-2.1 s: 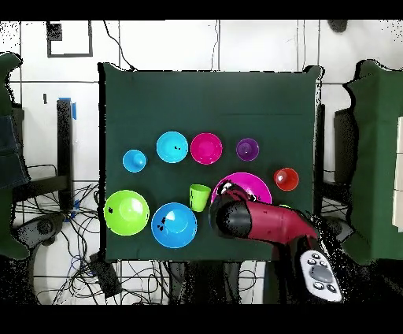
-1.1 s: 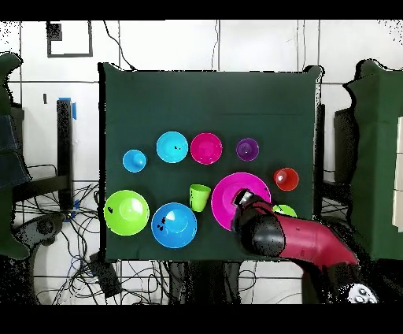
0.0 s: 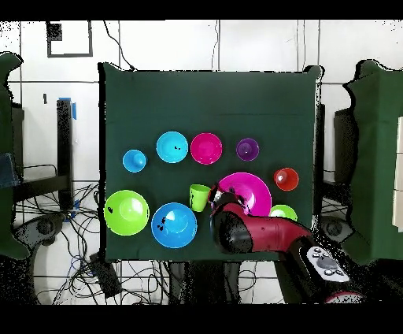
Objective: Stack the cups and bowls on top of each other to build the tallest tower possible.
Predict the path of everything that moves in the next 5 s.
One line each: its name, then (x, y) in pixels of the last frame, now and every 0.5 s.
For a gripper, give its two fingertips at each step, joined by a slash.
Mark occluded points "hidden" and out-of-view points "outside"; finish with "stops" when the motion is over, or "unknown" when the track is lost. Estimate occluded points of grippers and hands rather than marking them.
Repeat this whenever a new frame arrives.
large magenta bowl: (241, 202) (241, 202) (242, 203) (241, 205) (237, 209) (241, 211) (237, 220) stops
gripper: (220, 183)/(231, 187) (212, 183)/(223, 187) (217, 183)/(228, 187) (218, 183)/(230, 186) (230, 178)/(241, 181) (235, 177)/(246, 180) (242, 180)/(253, 184) (244, 178)/(256, 181) (233, 181)/(244, 188) (222, 200)/(229, 211) (228, 188)/(234, 199)

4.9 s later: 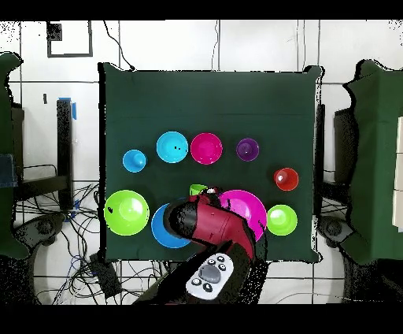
large magenta bowl: (237, 220) (237, 220) (237, 220) (242, 221) (255, 218) (257, 215) (256, 214) (243, 219) (238, 220) (235, 218) (232, 231)
small green bowl: (282, 220) (282, 220) (282, 220) (282, 220) (293, 217) (300, 214) stops
gripper: (226, 194)/(231, 205) (240, 182)/(246, 192) (248, 189)/(254, 199) (248, 187)/(254, 196) (244, 187)/(247, 191) (248, 186)/(249, 188) (244, 186)/(245, 188) (233, 197)/(233, 197) (232, 196)/(232, 196) (230, 194)/(230, 194) (230, 204)/(230, 204)

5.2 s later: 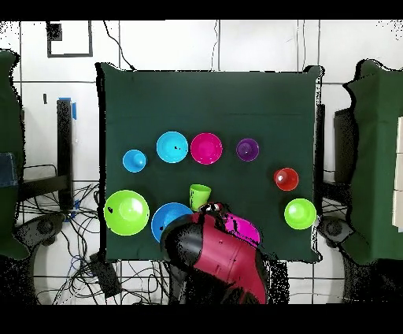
large magenta bowl: (232, 239) (232, 260) (238, 259) (235, 243) (223, 222) (201, 204) (197, 188) (201, 177) (202, 174) (194, 172) (192, 177)
green cup: (200, 197) (200, 197) (200, 197) (200, 197) hidden hidden hidden hidden (198, 200) (198, 203) (201, 210)
gripper: (230, 212)/(230, 212) (230, 235)/(230, 235) (237, 239)/(237, 239) (232, 220)/(232, 220) (224, 191)/(224, 191) (201, 179)/(201, 179) (194, 160)/(194, 160) (208, 148)/(208, 148) (204, 146)/(204, 146) (196, 136)/(200, 148) (202, 135)/(206, 148)

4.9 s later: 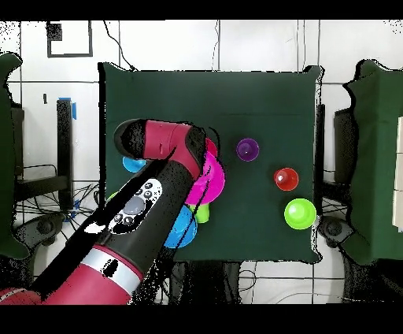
gripper: (200, 135)/(204, 148) (206, 136)/(210, 148) (207, 135)/(211, 148) (208, 134)/(211, 146) (230, 110)/(234, 122) (251, 112)/(256, 123) (231, 117)/(237, 127) (234, 119)/(241, 129) (249, 124)/(256, 133) (240, 119)/(248, 128) (233, 119)/(241, 128)

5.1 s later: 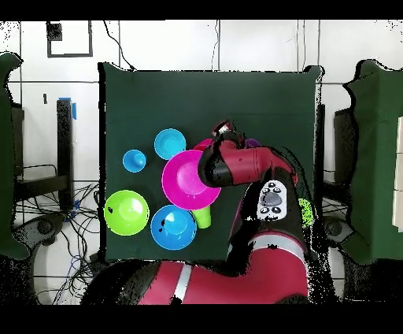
large magenta bowl: (192, 180) (192, 180) (192, 180) (192, 180) (192, 180) (192, 180) (192, 180) (192, 180) (192, 180) (187, 181) (173, 187)
small pink bowl: (208, 153) (208, 153) (208, 153) (208, 153) (208, 153) (208, 153) (208, 153) (208, 153) (207, 152) (207, 148) (216, 142)
large blue bowl: (173, 227) (173, 227) (173, 227) (173, 227) (173, 227) (173, 227) (173, 227) (173, 227) (173, 227) (172, 229) (170, 235)
purple cup: (250, 150) (250, 150) (250, 150) (248, 149) (248, 150) (255, 158) (254, 159) (253, 158) hidden (256, 164) (256, 164)
gripper: (233, 121)/(241, 130) (236, 135)/(243, 146) (237, 140)/(245, 149) (220, 131)/(230, 138) (223, 138)/(233, 144) (238, 139)/(247, 145) (239, 133)/(248, 140) (238, 131)/(246, 139) (238, 146)/(243, 154) (209, 156)/(215, 163) (190, 165)/(199, 170)

